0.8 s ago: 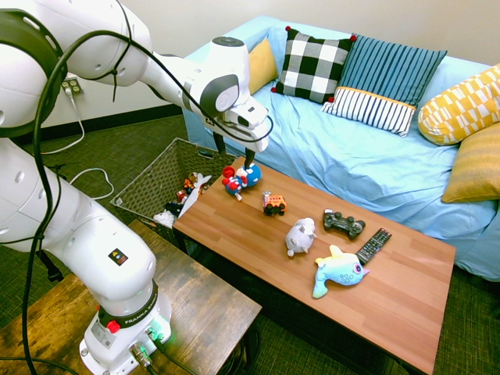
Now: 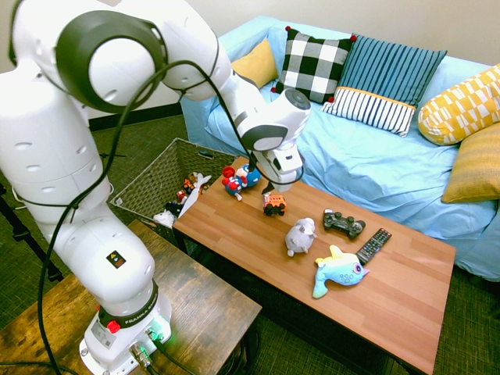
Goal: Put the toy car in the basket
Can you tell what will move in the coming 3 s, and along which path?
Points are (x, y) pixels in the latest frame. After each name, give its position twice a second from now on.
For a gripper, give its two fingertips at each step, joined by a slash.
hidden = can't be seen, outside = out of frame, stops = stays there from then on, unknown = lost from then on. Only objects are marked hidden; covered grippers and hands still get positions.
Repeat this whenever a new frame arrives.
orange toy car: (274, 204) (274, 204) (274, 204) (274, 204) (276, 199) (234, 164) (191, 146)
gripper: (264, 191)/(252, 171) (277, 199)/(269, 180) (279, 209)/(272, 191) (280, 211)/(273, 194) (282, 209)/(277, 197) (253, 169)/(246, 158) (181, 145)/(173, 137)

